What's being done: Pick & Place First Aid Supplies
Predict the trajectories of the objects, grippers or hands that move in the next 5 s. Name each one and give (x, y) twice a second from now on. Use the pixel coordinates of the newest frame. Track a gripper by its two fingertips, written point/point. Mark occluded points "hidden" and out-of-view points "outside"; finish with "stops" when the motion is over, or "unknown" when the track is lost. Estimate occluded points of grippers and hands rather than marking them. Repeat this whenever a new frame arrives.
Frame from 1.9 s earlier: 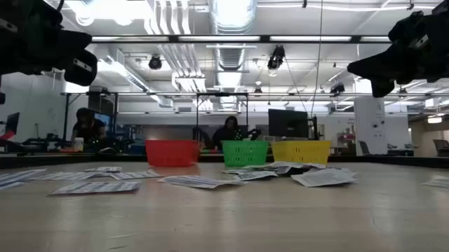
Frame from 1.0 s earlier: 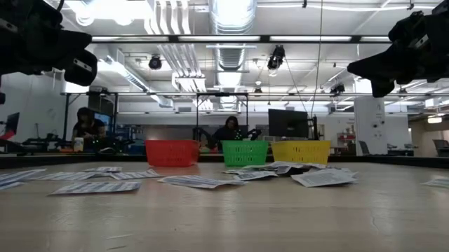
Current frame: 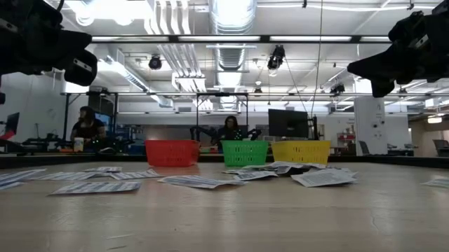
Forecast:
robot's left gripper: (90, 50)/(90, 50) (90, 50)/(90, 50) (91, 51)/(91, 51) (91, 51)/(91, 51) (91, 51)/(91, 51) (99, 54)/(99, 54) (98, 42)/(98, 42) (85, 66)/(85, 66) (85, 68)/(85, 68) (86, 65)/(86, 65) (89, 60)/(89, 60)
robot's right gripper: (347, 69)/(347, 70) (347, 69)/(347, 70) (347, 69)/(347, 70) (348, 48)/(347, 50) (350, 43)/(349, 44) (304, 29)/(303, 30) (251, 11)/(250, 12) (212, 55)/(211, 57) (211, 88)/(203, 95) (209, 93)/(199, 104) (187, 161)/(186, 162)

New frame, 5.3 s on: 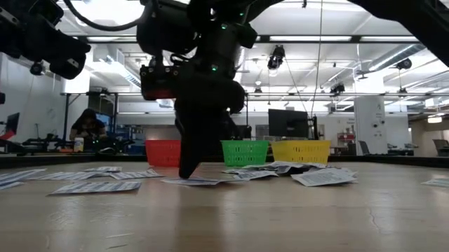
blue-striped white packet: (201, 181) (201, 181) (201, 181) (199, 181) (196, 180) (196, 178) (194, 142) (193, 107) (187, 68) (180, 71) (173, 74)
robot's right gripper: (189, 173)/(187, 172) (172, 152)/(171, 153) (194, 146)/(190, 148) (206, 178)/(200, 176) (205, 182)/(201, 180) (201, 178)/(199, 177) (199, 171)/(199, 171) (203, 125)/(203, 125) (194, 45)/(194, 45) (173, 6)/(173, 6) (180, 67)/(180, 67)

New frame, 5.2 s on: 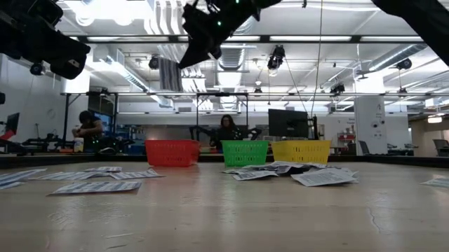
blue-striped white packet: (170, 75) (171, 109) (172, 135) (174, 142) hidden hidden hidden hidden hidden hidden hidden
robot's left gripper: (88, 62)/(88, 62) (89, 62)/(89, 62) (89, 62)/(89, 62) (89, 62)/(89, 62) (89, 62)/(89, 62) (89, 62)/(89, 62) (89, 61)/(89, 61) (89, 61)/(89, 61) (89, 61)/(89, 61) (89, 61)/(89, 61) (99, 32)/(99, 32)
robot's right gripper: (182, 69)/(182, 69) (183, 110)/(183, 110) (184, 131)/(184, 131) (182, 129)/(182, 129) (178, 118)/(181, 118) (184, 57)/(181, 65) (233, 57)/(230, 65) (168, 67)/(167, 73) (155, 98)/(154, 102) (164, 126)/(162, 131) (172, 100)/(171, 107)

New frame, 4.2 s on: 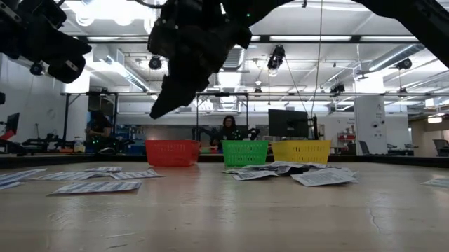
robot's left gripper: (89, 61)/(89, 61) (93, 52)/(93, 52) (94, 73)/(94, 73) (71, 140)/(71, 140) (84, 137)/(84, 137) (93, 130)/(93, 130) (100, 128)/(100, 128) (99, 145)/(99, 145) (97, 153)/(97, 153) (102, 151)/(99, 153) (104, 157)/(101, 157)
robot's right gripper: (157, 108)/(156, 113) (163, 118)/(161, 124) (181, 91)/(179, 98) (191, 60)/(189, 70) (204, 48)/(201, 58) (207, 49)/(204, 59) (234, 35)/(231, 44) (273, 20)/(269, 31) (276, 20)/(272, 31) (275, 24)/(271, 34) (275, 24)/(272, 33)

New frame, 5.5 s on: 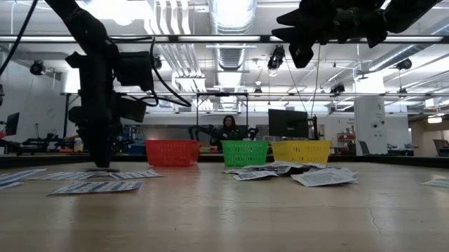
printed packet with plain white back: (102, 169) (103, 157) (107, 139) hidden hidden (154, 70) (179, 114) (175, 143) (173, 152) stops
robot's left gripper: (99, 174)/(96, 175) (89, 186)/(88, 186) (105, 150)/(105, 150) (147, 21)/(147, 21) outside (151, 98)/(151, 98) (174, 121)/(174, 121) (167, 143)/(167, 143) (168, 147)/(168, 147) (163, 122)/(163, 125) (113, 96)/(113, 90)

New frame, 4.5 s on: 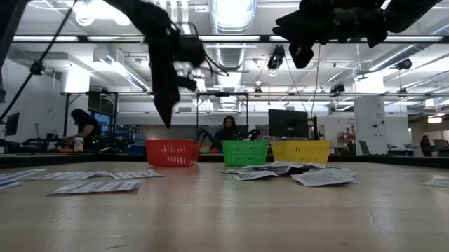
blue-striped white packet: (14, 176) (14, 176) (14, 176) (14, 176) (14, 176) (14, 176) (15, 179) (15, 178) (14, 133) hidden hidden
robot's left gripper: (163, 122)/(163, 125) (113, 96)/(113, 90) (29, 134)/(16, 127) (33, 152)/(21, 145) (22, 162)/(8, 158) (27, 163)/(15, 159) (8, 197)/outside (4, 191)/(3, 192) outside outside outside

